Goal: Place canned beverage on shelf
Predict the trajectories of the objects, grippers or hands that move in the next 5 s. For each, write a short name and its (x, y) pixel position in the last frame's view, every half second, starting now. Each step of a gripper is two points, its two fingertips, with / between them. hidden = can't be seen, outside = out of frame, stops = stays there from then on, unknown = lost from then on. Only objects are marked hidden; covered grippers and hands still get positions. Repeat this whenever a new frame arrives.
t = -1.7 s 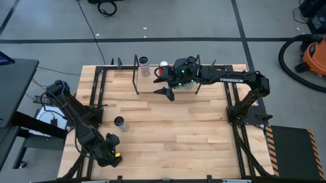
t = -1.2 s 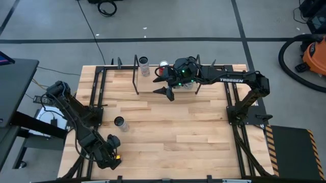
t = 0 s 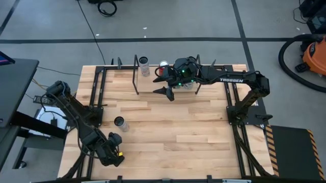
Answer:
red soda can: hidden hidden (139, 149) (143, 140) (148, 132) (152, 112) (150, 93) (149, 87) (148, 84) (148, 81) (148, 81)
robot's left gripper: (113, 153)/(121, 160) (122, 154)/(129, 160) (133, 147)/(139, 152) (139, 136)/(146, 140) (143, 128)/(150, 132) (148, 109)/(155, 112) (145, 92)/(153, 92) (143, 82)/(151, 82) (145, 82)/(153, 82) (143, 80)/(152, 80) (143, 79)/(152, 80)
robot's right gripper: (153, 92)/(153, 82) (153, 92)/(153, 82) (153, 92)/(153, 82) (151, 87)/(152, 77) (149, 83)/(149, 78) (158, 73)/(153, 72) (169, 66)/(161, 63) (170, 66)/(162, 64) (165, 65)/(159, 62) stops

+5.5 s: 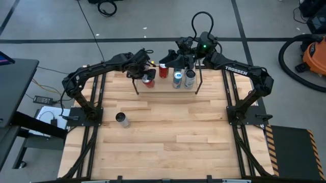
robot's left gripper: (144, 79)/(153, 79) (144, 79)/(153, 79) (144, 79)/(153, 79) (145, 79)/(154, 80) (143, 79)/(152, 80) (143, 79)/(153, 80) (142, 76)/(153, 78) (138, 72)/(149, 74) (131, 72)/(140, 76) (130, 74)/(137, 82) (130, 75)/(137, 83)
robot's right gripper: (165, 65)/(159, 62) (165, 65)/(159, 62) (165, 65)/(159, 62) (165, 65)/(159, 62) (165, 65)/(159, 62) (165, 65)/(159, 62) (165, 65)/(159, 62) (165, 65)/(159, 62) (162, 61)/(158, 57) (169, 68)/(163, 60) (161, 54)/(161, 47)

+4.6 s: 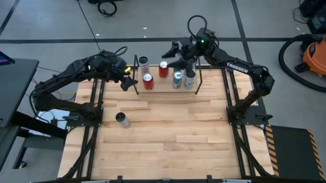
red soda can: (148, 81) (148, 81) (148, 81) (148, 81) (148, 81) (148, 81) (149, 81) (149, 82) (150, 82) (154, 82) (160, 82)
robot's right gripper: (167, 65)/(162, 57) (161, 51)/(161, 45) (161, 57)/(161, 49) (157, 71)/(155, 61) (147, 79)/(146, 70) (145, 80)/(145, 71) (146, 81)/(146, 72) (147, 82)/(147, 73) (148, 80)/(149, 73) (154, 82)/(154, 75) (160, 80)/(160, 73)

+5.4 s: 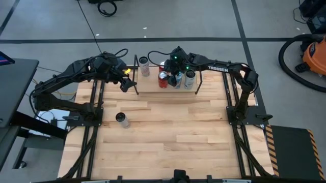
silver can with black lid: (123, 120) (123, 120) (123, 120) (123, 120) (123, 120) (123, 120) (123, 120) (123, 120) (125, 117) (130, 114) (140, 113)
robot's left gripper: (129, 75)/(137, 83) (129, 75)/(137, 83) (128, 76)/(135, 84) (125, 81)/(133, 90) (122, 93)/(130, 102) (112, 109)/(121, 118) (106, 118)/(117, 126) (107, 117)/(119, 123) (107, 115)/(119, 120) (109, 111)/(121, 116) (109, 113)/(121, 118)
robot's right gripper: (163, 79)/(164, 72) (163, 79)/(164, 71) (162, 77)/(164, 67) (159, 85)/(158, 74) (158, 103)/(152, 92) (156, 112)/(151, 100) (154, 115)/(149, 102) (153, 115)/(148, 102) (153, 115)/(148, 102) (153, 115)/(148, 102) (158, 115)/(154, 102)

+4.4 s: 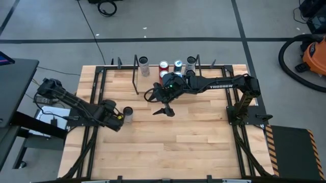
silver can with black lid: (128, 114) (138, 114) (146, 113) stops
robot's left gripper: (108, 111)/(120, 115) (109, 113)/(121, 117) (110, 113)/(121, 118) (124, 111)/(134, 117) (131, 108)/(140, 115) (134, 109)/(143, 116) (135, 110)/(144, 117) (135, 111)/(144, 118) (135, 111)/(144, 118) (140, 111)/(148, 117) (138, 114)/(145, 121)
robot's right gripper: (153, 115)/(148, 102) (156, 114)/(152, 101) (162, 116)/(157, 105) (160, 121)/(157, 109) stops

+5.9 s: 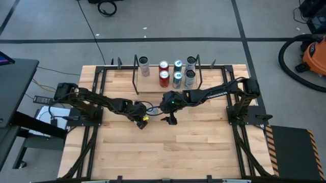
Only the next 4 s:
silver can with black lid: (146, 114) (153, 116) (159, 118) (161, 120) (160, 122) stops
robot's left gripper: (140, 118)/(145, 123) (147, 121)/(150, 125) (159, 124)/(158, 130) (163, 121)/(158, 130) (163, 122)/(157, 131) (162, 123)/(157, 131) (162, 123)/(157, 131) (163, 121)/(158, 131) (164, 118)/(159, 129)
robot's right gripper: (161, 120)/(159, 108) (162, 121)/(158, 109) (173, 117)/(165, 103) (179, 129)/(167, 115) (172, 130)/(160, 116) (170, 132)/(158, 118) (167, 130)/(158, 121) stops

